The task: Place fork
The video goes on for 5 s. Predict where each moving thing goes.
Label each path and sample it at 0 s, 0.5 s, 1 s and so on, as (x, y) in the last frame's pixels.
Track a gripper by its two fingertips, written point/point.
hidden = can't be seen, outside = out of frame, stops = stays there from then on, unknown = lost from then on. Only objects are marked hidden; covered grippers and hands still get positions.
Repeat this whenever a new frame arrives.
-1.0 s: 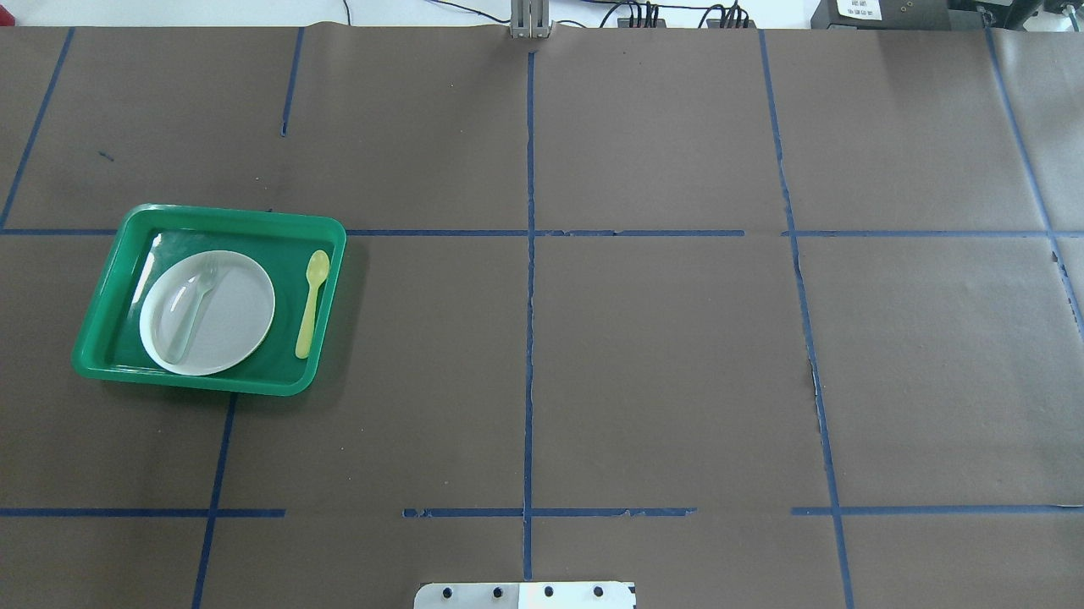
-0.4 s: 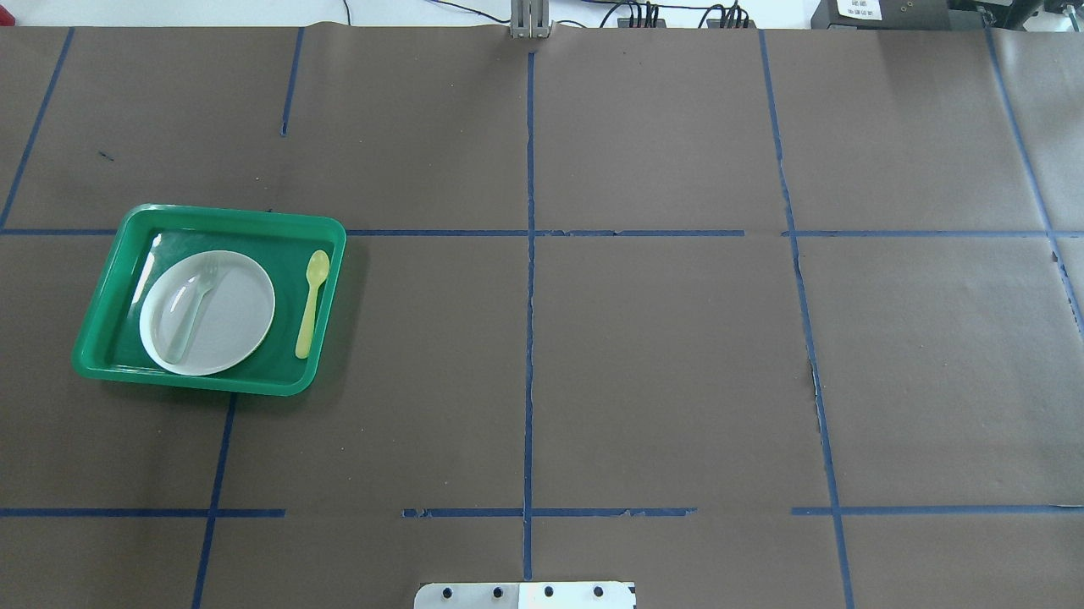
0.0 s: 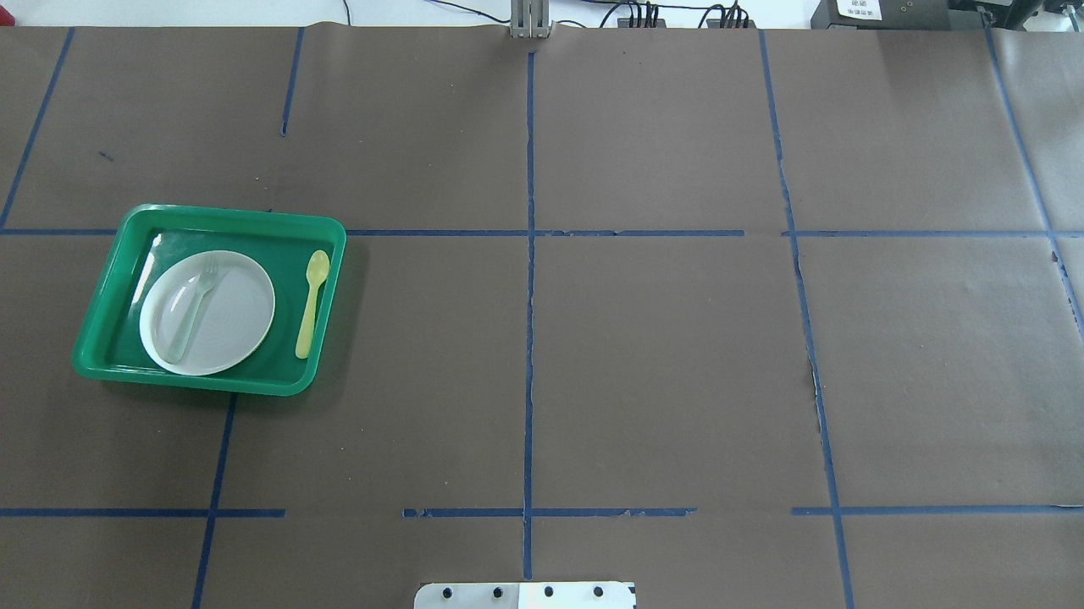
robot's left gripper: outside outside (60, 263)/(129, 264) (127, 255)/(192, 261) (166, 272)/(228, 280) (164, 295)/(224, 299) (176, 314)/(235, 318) (184, 315)/(233, 319) (189, 316)/(229, 319) (199, 316)/(217, 317) (189, 321)/(200, 321)

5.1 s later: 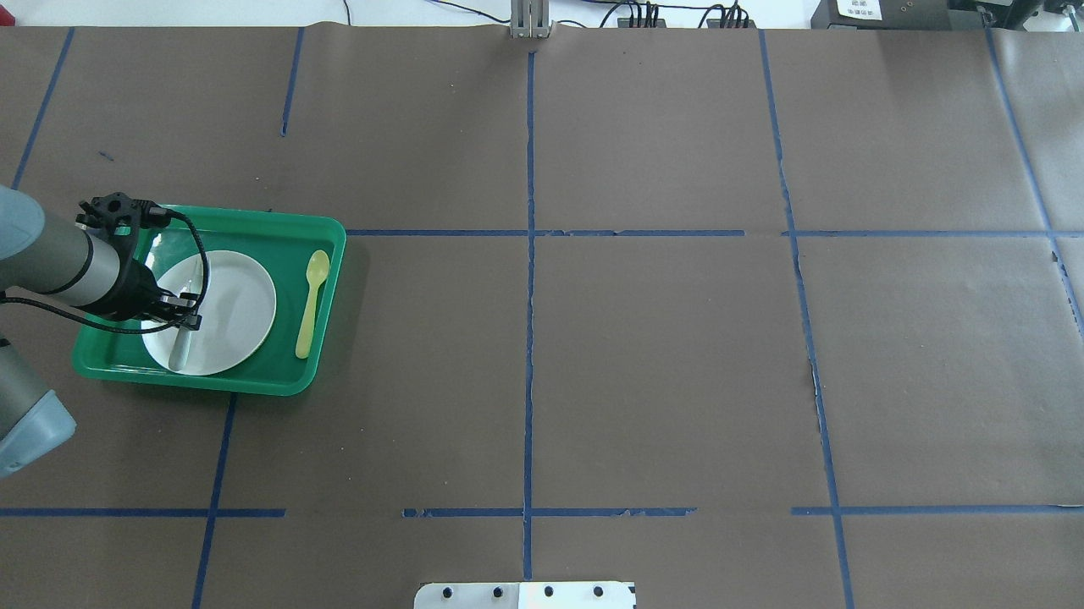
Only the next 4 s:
pale green plastic fork: (186, 313) (137, 288) stops
robot's left gripper: (184, 319)/(195, 320) (131, 293)/(143, 294) (115, 290)/(127, 292) (77, 267)/(123, 274) outside/(21, 191) outside outside outside outside

